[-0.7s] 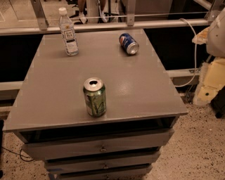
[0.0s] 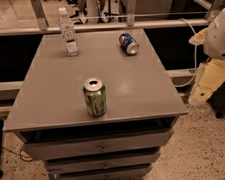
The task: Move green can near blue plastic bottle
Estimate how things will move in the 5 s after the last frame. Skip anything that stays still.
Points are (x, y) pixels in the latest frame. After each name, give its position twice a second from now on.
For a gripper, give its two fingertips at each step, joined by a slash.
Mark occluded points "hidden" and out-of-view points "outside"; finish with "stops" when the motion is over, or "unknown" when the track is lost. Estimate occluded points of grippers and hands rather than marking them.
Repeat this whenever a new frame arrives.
green can: (95, 97) (95, 97) (95, 97) (95, 97) (95, 97) (95, 97) (95, 97) (95, 97) (97, 92) (102, 83) (108, 71)
robot gripper with yellow fingers: (193, 102)/(190, 41) (162, 99)/(166, 43) (137, 96)/(144, 43) (123, 95)/(132, 44) (118, 104)/(130, 55) (110, 114)/(124, 67) (101, 117)/(115, 73) (91, 117)/(105, 78) (90, 106)/(101, 78) (95, 92)/(103, 72) (102, 82)/(110, 60)

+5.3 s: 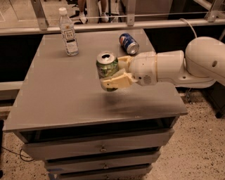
green can: (108, 71) (104, 64) (95, 48) (81, 40) (78, 41) (79, 42) (81, 41) (83, 40) (84, 39) (83, 40) (83, 41)
robot gripper with yellow fingers: (102, 82)/(110, 60) (98, 75)/(105, 54) (90, 58)/(97, 38) (76, 49)/(84, 31) (73, 49)/(80, 33) (73, 49)/(81, 34) (75, 47)/(83, 34) (77, 46)/(84, 34) (78, 44)/(85, 33) (77, 48)/(88, 33) (79, 57)/(97, 32)

